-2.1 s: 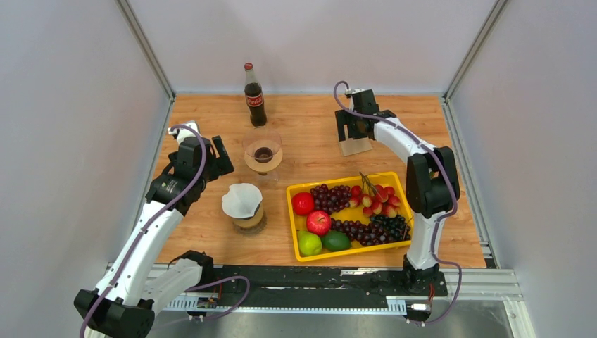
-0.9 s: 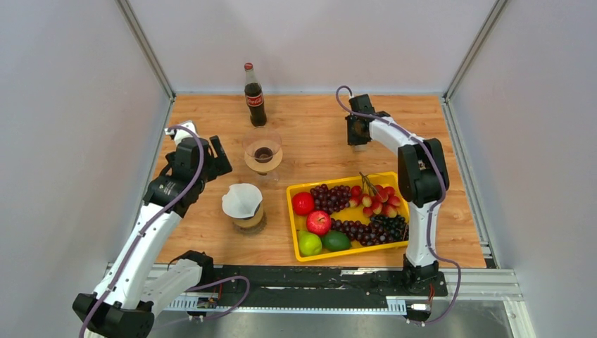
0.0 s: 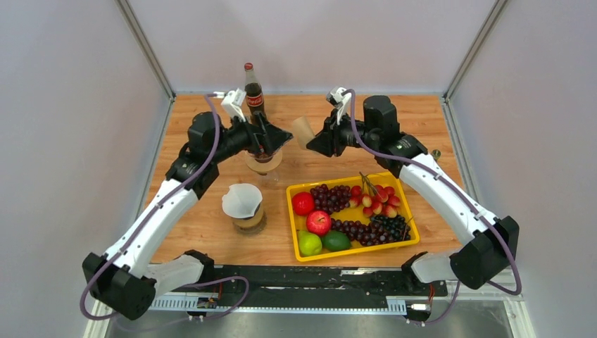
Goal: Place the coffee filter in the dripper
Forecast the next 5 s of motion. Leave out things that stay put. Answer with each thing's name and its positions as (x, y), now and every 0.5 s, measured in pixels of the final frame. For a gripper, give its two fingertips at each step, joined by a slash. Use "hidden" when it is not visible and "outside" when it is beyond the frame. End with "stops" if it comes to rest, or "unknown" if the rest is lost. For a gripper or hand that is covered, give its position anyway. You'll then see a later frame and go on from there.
brown paper coffee filter: (303, 132) (304, 132) (309, 129) (317, 129) (306, 155) (307, 162) (307, 165) (308, 163) stops
robot's left gripper: (273, 132)/(291, 134) (294, 126)/(303, 127) (303, 126)/(303, 126) (309, 127)/(309, 127) (298, 151)/(298, 151) stops
robot's right gripper: (308, 144)/(311, 141) (305, 146)/(308, 142) (306, 144)/(311, 139) (324, 136)/(348, 124) (331, 143)/(354, 122) (322, 155)/(340, 131) (318, 163)/(332, 137) (321, 160)/(338, 134) (330, 165)/(346, 138) (323, 167)/(338, 143) (327, 164)/(343, 137)

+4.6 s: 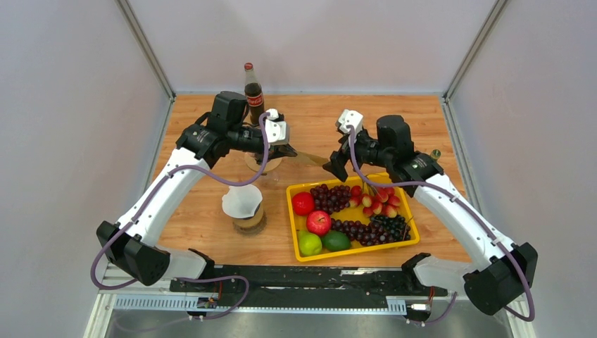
brown paper coffee filter: (311, 160) (310, 161) (310, 162) (309, 162) (309, 159) (307, 158) (319, 136) (328, 121) (330, 121) (326, 122) (323, 122)
robot's left gripper: (297, 155)/(297, 155) (297, 155)/(297, 155) (297, 155)/(297, 155) (297, 155)/(297, 155) (298, 156)/(298, 156) (300, 149)/(300, 155) (298, 113)/(313, 134) (304, 108)/(327, 112) (302, 108)/(329, 111) (310, 108)/(318, 109) (307, 116)/(307, 116)
robot's right gripper: (323, 166)/(338, 142) (327, 165)/(343, 137) (325, 164)/(340, 137) (319, 165)/(332, 139) (310, 166)/(314, 151) (309, 161)/(309, 161) (327, 132)/(328, 132) (330, 127)/(330, 127) (330, 124)/(331, 124) (327, 123)/(327, 123) (337, 118)/(337, 118)

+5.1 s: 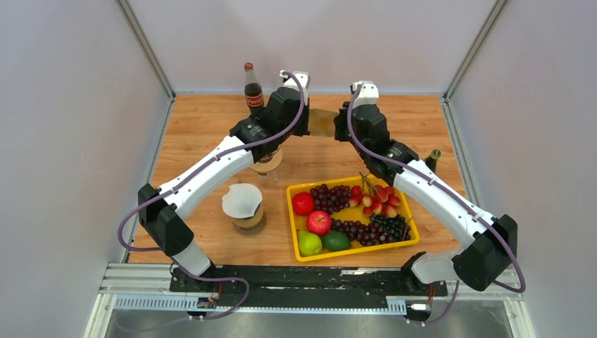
brown paper coffee filter: (323, 122) (316, 126) (317, 129) (316, 126) (315, 128) (313, 123) (300, 121) (280, 125) (271, 138) (265, 142) (263, 143)
robot's left gripper: (306, 119)/(306, 119) (307, 122)/(307, 122) (310, 123)/(310, 123) (307, 121)/(307, 121) (303, 124)/(303, 124) (299, 122)/(299, 122) (287, 116)/(287, 116) (261, 124)/(261, 124) (252, 140)/(254, 140) (245, 143)/(260, 142) (228, 125)/(258, 121)
robot's right gripper: (337, 119)/(337, 119) (319, 127)/(329, 125) (314, 119)/(325, 116) (325, 121)/(330, 120) (324, 125)/(331, 123) (307, 135)/(332, 123) (335, 119)/(366, 114) (358, 123)/(389, 124) stops

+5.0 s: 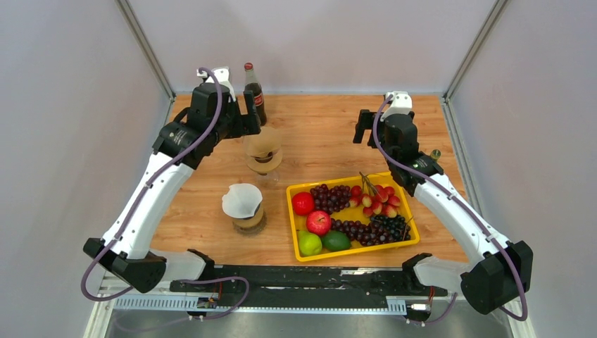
robot's left gripper: (229, 123)/(259, 120) (257, 129)/(269, 129) (262, 143)/(265, 143) (262, 151)/(265, 151) (264, 153)/(268, 153) (262, 155)/(266, 155) (260, 155)/(267, 155) (261, 155)/(267, 155) (263, 150)/(268, 150) (257, 129)/(271, 129) (194, 102)/(224, 93)
robot's right gripper: (357, 126)/(387, 127) (358, 126)/(387, 127) (358, 126)/(388, 127) (358, 126)/(388, 127) (358, 127)/(388, 128) (359, 127)/(389, 128) (359, 127)/(389, 128) (360, 127)/(390, 128) (360, 127)/(390, 128) (361, 127)/(391, 128) (377, 120)/(407, 127)

